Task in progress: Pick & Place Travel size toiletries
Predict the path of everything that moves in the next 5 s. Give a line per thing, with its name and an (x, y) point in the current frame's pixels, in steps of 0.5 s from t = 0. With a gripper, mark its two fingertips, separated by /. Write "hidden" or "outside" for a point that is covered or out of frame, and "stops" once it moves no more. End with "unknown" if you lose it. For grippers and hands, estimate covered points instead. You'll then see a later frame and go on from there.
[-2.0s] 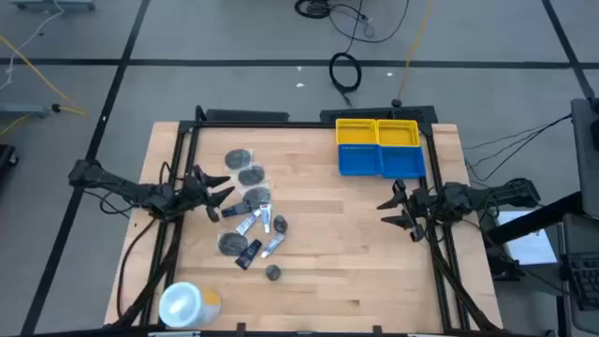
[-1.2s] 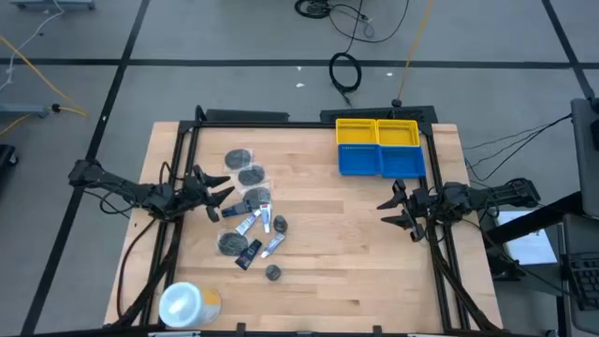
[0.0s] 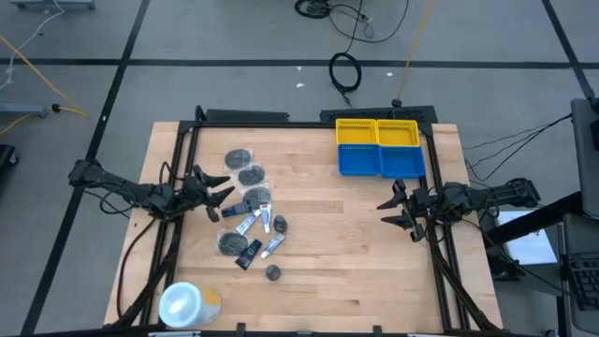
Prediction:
robot's left gripper: (233, 179)/(236, 188) (233, 179)/(236, 188) (232, 177)/(235, 186) (232, 180)/(234, 189) (249, 208)/(246, 218) (269, 244)/(263, 255) (278, 263)/(271, 273) (282, 260)/(274, 275) (279, 262)/(270, 280) stops

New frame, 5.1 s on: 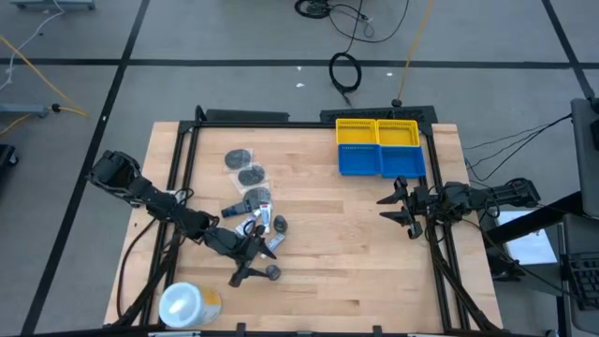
small gray toiletry bottle: (272, 272) (272, 272) (272, 272) (274, 271) (283, 265) (307, 245) (331, 215) (335, 205) stops
robot's left gripper: (277, 261)/(270, 278) (282, 266)/(276, 282) (283, 267)/(276, 283) (283, 269)/(277, 281) (289, 265)/(284, 278) (320, 243)/(318, 255) (342, 210)/(341, 224) (344, 202)/(344, 215) stops
robot's right gripper: (379, 216)/(377, 206) (379, 216)/(377, 206) (379, 216)/(377, 206) (379, 216)/(377, 206) (379, 215)/(377, 206) (376, 214)/(373, 205) (365, 214)/(364, 204) (350, 216)/(349, 206) (345, 221)/(343, 203) (336, 221)/(334, 202) (326, 218)/(325, 203)

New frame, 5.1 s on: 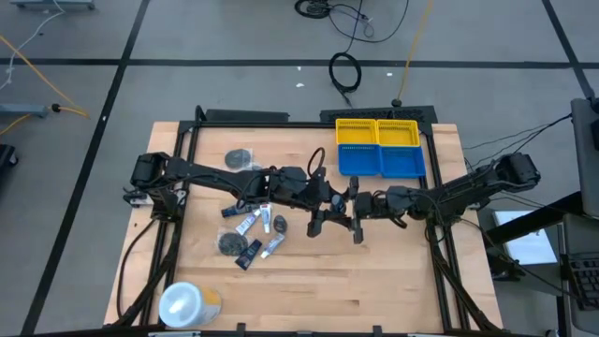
small gray toiletry bottle: (338, 204) (338, 203) (343, 199) (365, 172) (383, 154) (395, 151) (398, 154) (397, 158) stops
robot's left gripper: (347, 200)/(346, 213) (346, 189)/(347, 212) (326, 174)/(330, 200) (307, 174)/(312, 199) (308, 174)/(314, 198) (308, 174)/(314, 198) (308, 174)/(314, 198) (308, 174)/(314, 198) (308, 174)/(314, 198) (308, 181)/(312, 206) (300, 197)/(301, 223)
robot's right gripper: (326, 217)/(325, 203) (326, 217)/(325, 204) (332, 207)/(333, 194) (358, 173)/(364, 164) (387, 160)/(396, 154) (397, 160)/(406, 154) (400, 162)/(409, 156) (398, 163)/(407, 157) (395, 163)/(406, 155) (382, 164)/(391, 156) (365, 167)/(371, 158)

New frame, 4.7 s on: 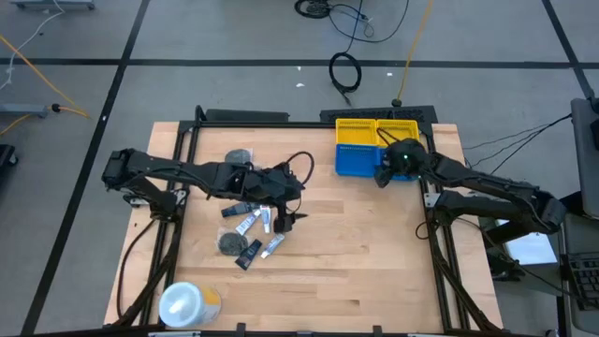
small gray toiletry bottle: (280, 225) hidden hidden hidden (280, 225) (280, 225) (287, 223) (294, 222) (303, 217) (317, 208) (329, 201)
robot's left gripper: (306, 190)/(307, 216) (294, 198)/(296, 222) (289, 202)/(292, 225) (286, 211)/(289, 233) (286, 213)/(288, 235) (286, 215)/(288, 236) (288, 223)/(288, 230) (292, 220)/(293, 226) (313, 205)/(313, 212) (326, 191)/(327, 198) (338, 197)/(337, 204)
robot's right gripper: (372, 165)/(380, 157) (360, 178)/(364, 168) (355, 196)/(357, 183) (351, 202)/(352, 189) (345, 204)/(346, 191) (343, 208)/(344, 194) (344, 208)/(344, 195) (344, 208)/(344, 195) (343, 208)/(344, 195) (342, 210)/(342, 196) (331, 213)/(330, 198)

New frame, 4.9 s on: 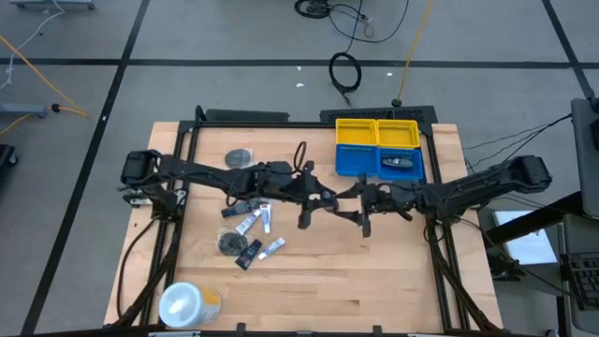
small gray toiletry bottle: (328, 200) (330, 202) (330, 202) (333, 202) (351, 188) (374, 171) (381, 164) (385, 160) stops
robot's left gripper: (337, 196)/(337, 203) (338, 198)/(338, 205) (338, 195)/(337, 204) (336, 184)/(337, 207) (323, 185)/(324, 207) (318, 196)/(319, 218) stops
robot's right gripper: (333, 212)/(333, 197) (324, 214)/(324, 201) (325, 214)/(324, 202) (327, 214)/(327, 202) (347, 195)/(350, 185) (373, 178)/(379, 169) (388, 168)/(396, 160) (395, 163)/(403, 157) (395, 164)/(405, 156) (394, 164)/(404, 156) (391, 160)/(403, 151)

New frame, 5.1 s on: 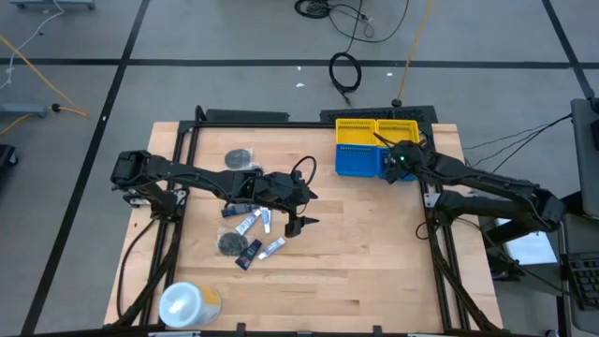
dark round pad in clear wrapper: (238, 159) hidden hidden hidden (238, 159) (238, 159) (236, 159) (239, 162) hidden hidden (312, 188)
robot's left gripper: (319, 198)/(319, 220) (301, 194)/(304, 216) (258, 170)/(271, 187) (240, 154)/(258, 162) (239, 155)/(256, 163) (237, 158)/(253, 166) (244, 165)/(245, 165) (244, 160)/(244, 160) (250, 154)/(250, 154) (284, 170)/(284, 170) (302, 186)/(302, 186)
robot's right gripper: (391, 158)/(403, 149) (377, 165)/(387, 156) (357, 179)/(362, 166) (350, 184)/(356, 171) (348, 185)/(354, 171) (348, 185)/(354, 171) (349, 185)/(354, 172) (348, 184)/(354, 171) (348, 185)/(354, 171) (343, 187)/(347, 174) (337, 190)/(340, 176)

